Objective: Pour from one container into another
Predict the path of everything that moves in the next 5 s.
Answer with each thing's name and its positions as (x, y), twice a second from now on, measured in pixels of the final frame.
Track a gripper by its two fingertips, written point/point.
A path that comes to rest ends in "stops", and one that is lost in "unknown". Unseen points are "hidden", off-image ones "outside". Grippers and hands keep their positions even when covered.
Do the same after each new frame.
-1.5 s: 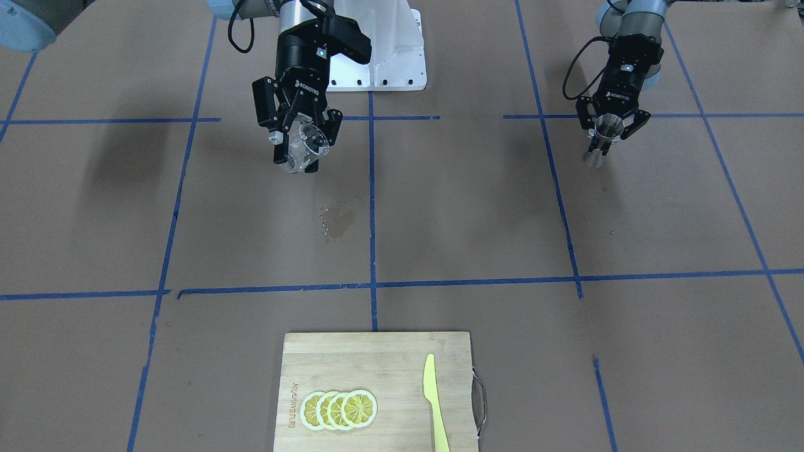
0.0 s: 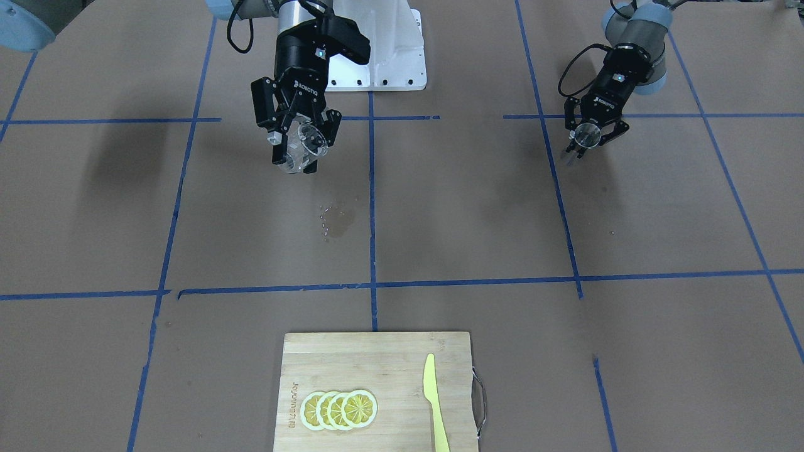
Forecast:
steel jigger: (579, 144) (579, 146) (578, 148) (578, 151) (579, 154) (585, 158) (591, 162) (597, 164) (602, 166) (598, 168) (593, 171)
robot's left gripper: (578, 157)/(569, 152) (577, 158)/(568, 153) (577, 160)/(568, 156) (577, 162)/(568, 158) (576, 164)/(568, 160) (579, 169)/(570, 164) (589, 174)/(580, 170) (598, 177)/(588, 174) (601, 180)/(591, 177) (597, 184)/(587, 181) (593, 185)/(583, 182)

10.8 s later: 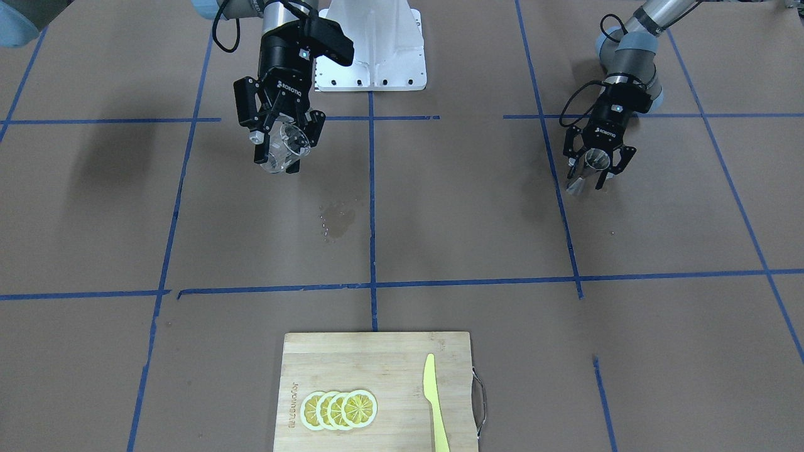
robot's left gripper: (597, 189)/(571, 179) (606, 186)/(566, 171) (604, 182)/(564, 165) (605, 175)/(563, 158) (616, 175)/(573, 158) (621, 173)/(577, 153) (675, 205)/(628, 180) (770, 229)/(712, 207) outside outside outside

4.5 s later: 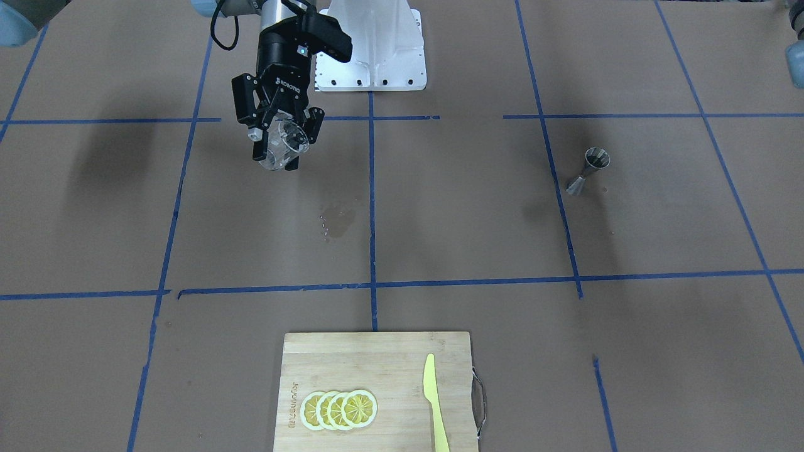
clear glass cup: (284, 143) (284, 144) (279, 147) (223, 158) (170, 168) (155, 182) (141, 195) (148, 198) (154, 197) stops
robot's right gripper: (290, 171)/(260, 162) (292, 171)/(262, 162) (290, 175)/(257, 168) (240, 183)/(205, 181) (180, 192)/(147, 191) (128, 205)/(98, 207) (145, 217)/(117, 218) (161, 219)/(134, 220) (168, 217)/(141, 218) stops

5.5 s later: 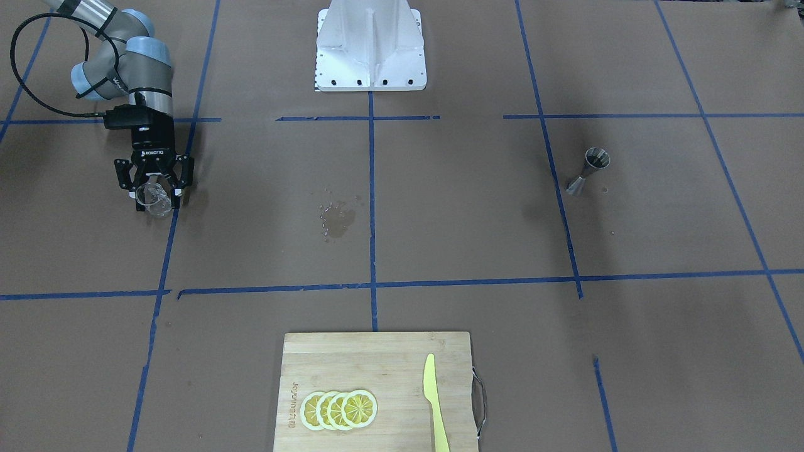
robot's right gripper: (172, 215)/(144, 217) (183, 209)/(137, 212) (178, 208)/(131, 211) (168, 205)/(117, 208) (140, 231)/(83, 234) (76, 250)/(10, 254) outside outside outside outside outside

